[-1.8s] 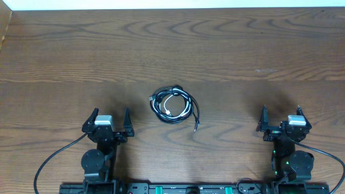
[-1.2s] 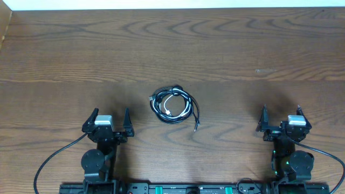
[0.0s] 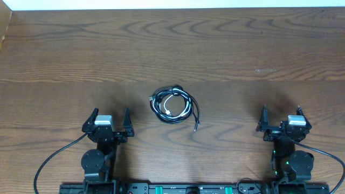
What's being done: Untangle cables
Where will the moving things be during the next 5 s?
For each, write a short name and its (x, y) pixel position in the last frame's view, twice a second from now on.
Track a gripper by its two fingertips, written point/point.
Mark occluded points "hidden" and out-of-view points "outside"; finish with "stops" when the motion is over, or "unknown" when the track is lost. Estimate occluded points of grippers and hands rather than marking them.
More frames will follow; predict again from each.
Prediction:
robot's left gripper: (99, 109)/(128, 109) (99, 109)/(128, 109) (96, 104)/(126, 105) (59, 111)/(103, 112) (55, 96)/(105, 105) (101, 79)/(133, 82) (122, 109)/(145, 102) (128, 118)/(151, 108) (144, 105)/(145, 104) (147, 110)/(158, 107) (157, 113)/(168, 111)

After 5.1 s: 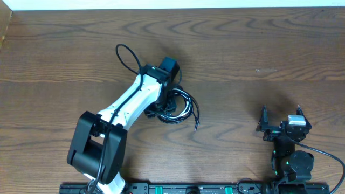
black cable: (175, 105) (175, 105) (182, 114) (181, 117) stops
white cable: (172, 105) (174, 105) (182, 113) (181, 116) stops
robot's left gripper: (156, 116)/(167, 114) (160, 118)/(167, 117) (165, 112)/(166, 113) (164, 102)/(176, 106) (174, 120)/(186, 122) (187, 126)/(198, 129) (181, 125)/(191, 125) (178, 125)/(188, 126) (185, 124)/(197, 125) (181, 124)/(193, 126) (182, 122)/(187, 123)
robot's right gripper: (264, 107)/(296, 109) (251, 110)/(280, 106) (240, 114)/(266, 105) (234, 97)/(253, 91) (225, 105)/(232, 104) (214, 110)/(221, 109) (212, 112)/(220, 113) (211, 112)/(219, 113) (211, 111)/(219, 111) (209, 111)/(218, 112) (207, 113)/(216, 113)

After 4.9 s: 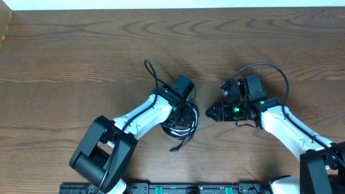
white cable: (180, 118) (180, 118) (180, 118) (179, 118) (178, 117) (181, 115) (186, 113) (184, 113) (181, 112) stops
robot's left gripper: (182, 123)/(188, 123) (186, 114)/(193, 115) (189, 120)/(197, 121) (192, 121)/(193, 121) (187, 120)/(194, 121) (191, 120)/(192, 120) (201, 119)/(202, 119) (202, 121)/(203, 121) (194, 119)/(195, 119) (184, 117)/(191, 118) (180, 123)/(188, 125)

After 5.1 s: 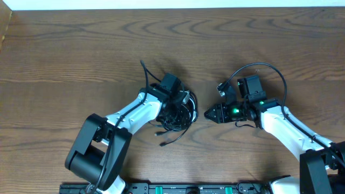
black cable: (178, 114) (177, 115) (177, 116) (177, 116) (182, 113) (187, 110) (187, 111) (181, 112) (178, 113) (176, 113) (173, 113)
white cable: (180, 112) (179, 113) (178, 114) (178, 114) (182, 112) (187, 110) (187, 112) (181, 113) (178, 114) (176, 114) (174, 114)
robot's left gripper: (180, 124)/(189, 126) (185, 125)/(186, 125) (185, 125)/(186, 125) (185, 125)/(186, 125) (187, 124)/(187, 124) (186, 124)/(187, 124) (184, 125)/(185, 126) (179, 126)/(182, 127) (184, 108)/(193, 110) (186, 107)/(196, 107) (188, 115)/(189, 115)
robot's right gripper: (205, 115)/(211, 114) (202, 114)/(209, 113) (195, 112)/(202, 111) (192, 113)/(193, 112) (199, 107)/(199, 107) (206, 104)/(206, 104) (217, 97)/(217, 97) (218, 96)/(218, 97) (213, 104)/(216, 108) (216, 109)/(223, 113) (216, 111)/(223, 115)

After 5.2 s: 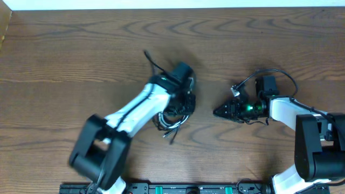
black cable: (172, 113) (190, 105) (197, 103) (199, 101) (204, 102) (201, 101) (197, 99) (193, 99) (194, 106) (196, 110) (197, 114)
white cable: (174, 113) (189, 107) (196, 105) (198, 104) (204, 105) (203, 103) (200, 101) (196, 100) (191, 107) (191, 111) (192, 115)
robot's left gripper: (191, 111)/(192, 111) (201, 106)/(202, 106) (205, 107)/(206, 108) (205, 106)/(206, 107) (207, 108)/(208, 109) (216, 116)/(216, 117) (206, 106)/(207, 107) (186, 87)/(194, 86) (171, 87)/(176, 86) (175, 107)/(180, 107) (180, 117)/(186, 117)
robot's right gripper: (214, 113)/(220, 115) (210, 104)/(210, 102) (211, 102)/(210, 100) (214, 97)/(212, 99) (220, 86)/(217, 94) (211, 85)/(210, 89) (207, 87)/(207, 87) (206, 87)/(206, 87) (205, 90)/(205, 90) (205, 94)/(205, 97) (211, 110)/(217, 115)

